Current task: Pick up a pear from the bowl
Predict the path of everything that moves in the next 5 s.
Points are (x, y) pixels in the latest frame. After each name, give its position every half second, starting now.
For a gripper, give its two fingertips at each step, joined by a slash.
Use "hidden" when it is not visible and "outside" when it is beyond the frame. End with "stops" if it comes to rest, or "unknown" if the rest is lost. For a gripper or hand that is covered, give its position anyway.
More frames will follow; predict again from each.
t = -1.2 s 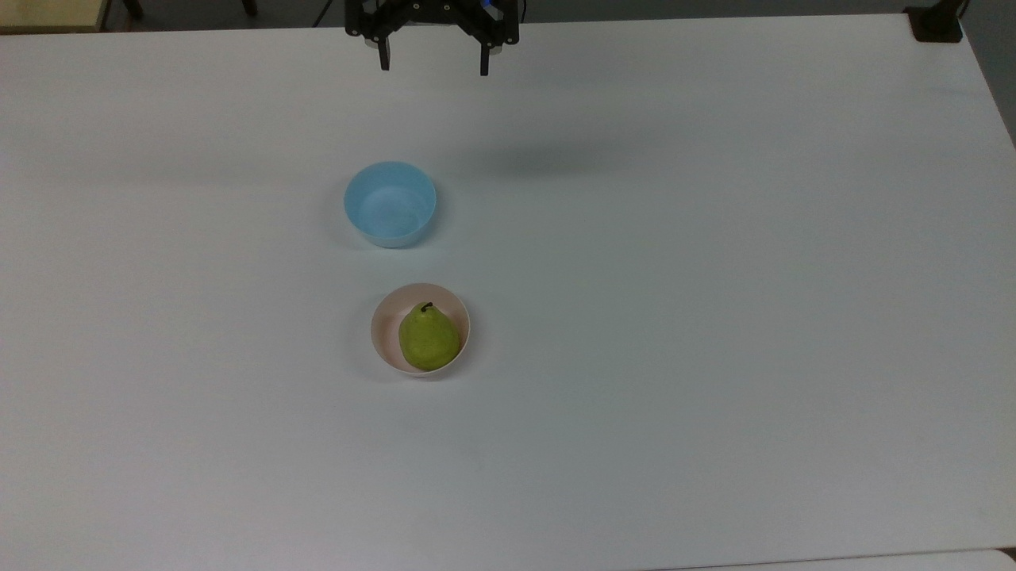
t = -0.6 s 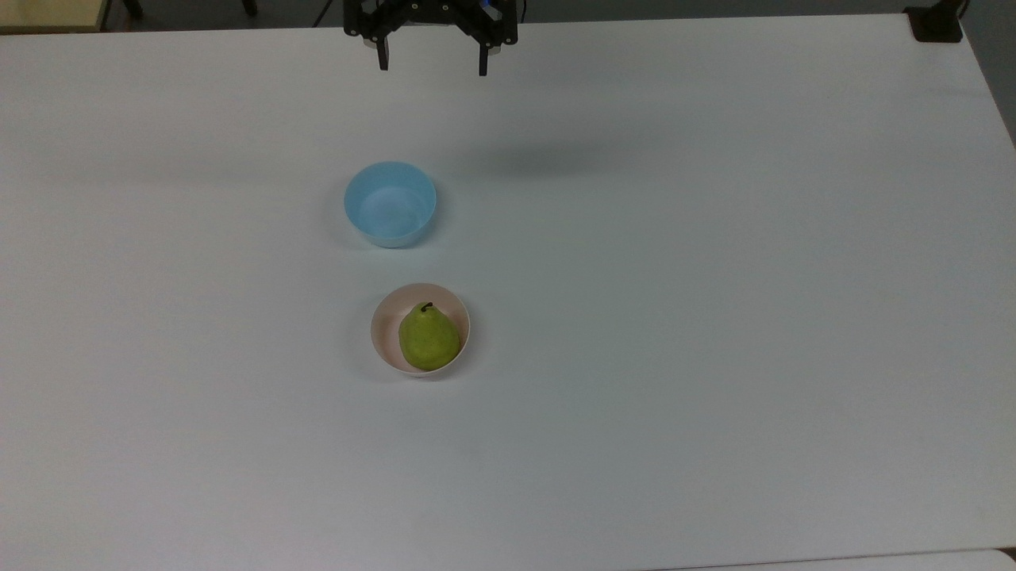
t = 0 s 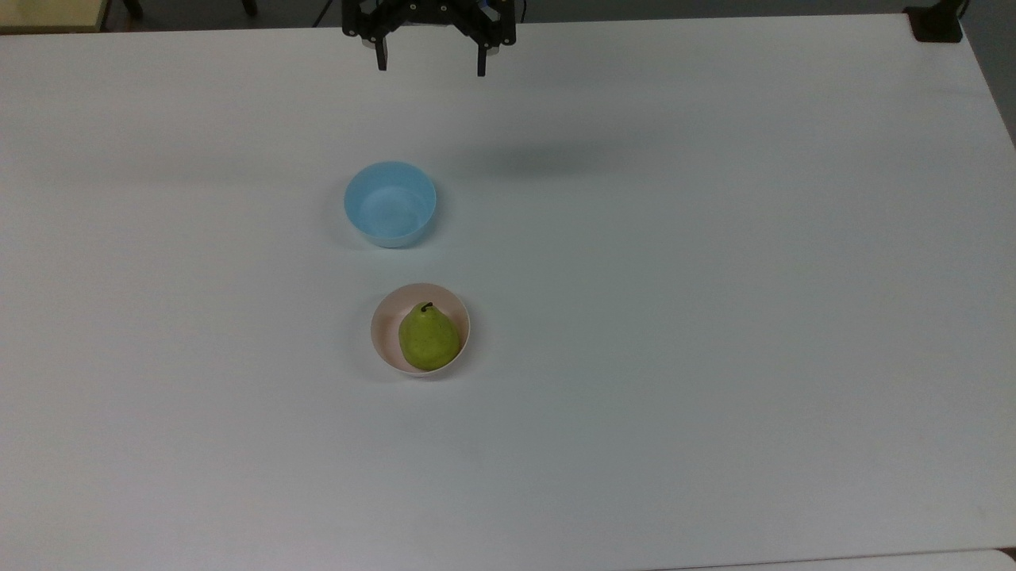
green pear: (429, 338) (429, 338) (429, 338) (429, 338) (429, 338) (429, 338) (427, 340) (427, 341) (428, 336) (415, 304) (342, 302)
gripper: (385, 64)/(474, 69) (362, 105)/(450, 110) (343, 199)/(427, 203) (367, 265)/(445, 267) (375, 300)/(447, 300) (393, 324)/(452, 323) (399, 330)/(447, 329) (402, 331)/(444, 330) (402, 327)/(445, 326) (397, 288)/(443, 288) (312, 284)/(358, 286)

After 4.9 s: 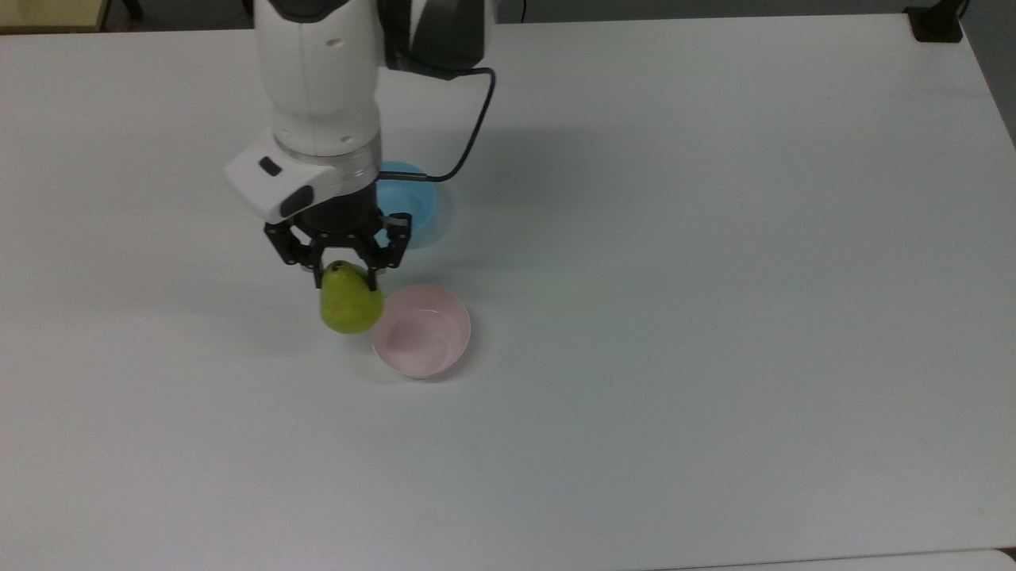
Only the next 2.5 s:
green pear: (351, 298) (296, 324) (285, 340) stops
gripper: (325, 283)/(371, 285) (272, 307)/(316, 310) (260, 330)/(304, 332) (242, 325)/(314, 330) (236, 274)/(319, 279) (309, 176)/(395, 181)

